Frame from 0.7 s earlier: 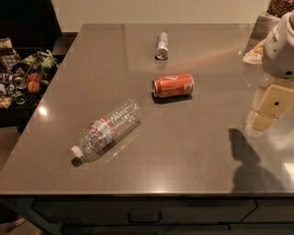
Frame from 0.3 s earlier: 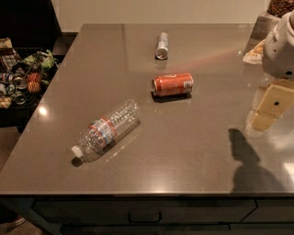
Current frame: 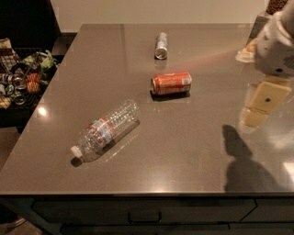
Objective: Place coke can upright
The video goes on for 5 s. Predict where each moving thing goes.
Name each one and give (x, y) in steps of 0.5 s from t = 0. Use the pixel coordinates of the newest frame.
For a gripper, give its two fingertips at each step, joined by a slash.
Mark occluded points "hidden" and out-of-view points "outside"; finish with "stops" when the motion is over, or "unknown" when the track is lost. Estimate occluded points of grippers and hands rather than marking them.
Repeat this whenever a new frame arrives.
red coke can: (171, 84) (172, 85) (173, 85) (172, 85) (172, 85) (173, 86) (173, 86) (177, 80) (180, 73) (184, 67) (186, 67)
robot gripper: (245, 130)/(250, 90) (210, 115)/(212, 79) (190, 108)/(190, 74) (178, 106)/(176, 74) (173, 104)/(170, 75) (170, 103)/(168, 76) (168, 101)/(166, 78) (170, 93)/(170, 71) (172, 84)/(173, 65) (173, 76)/(176, 59) (174, 73)/(177, 57)

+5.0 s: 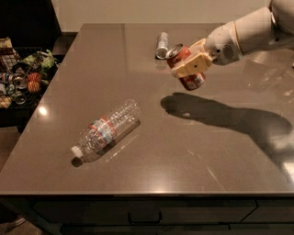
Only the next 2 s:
red coke can: (186, 67) (187, 71) (188, 75) (189, 78) (190, 80)
robot gripper: (174, 73)/(177, 57) (175, 75)/(179, 60) (177, 77)/(181, 64) (179, 78)/(183, 66) (180, 78)/(185, 67)

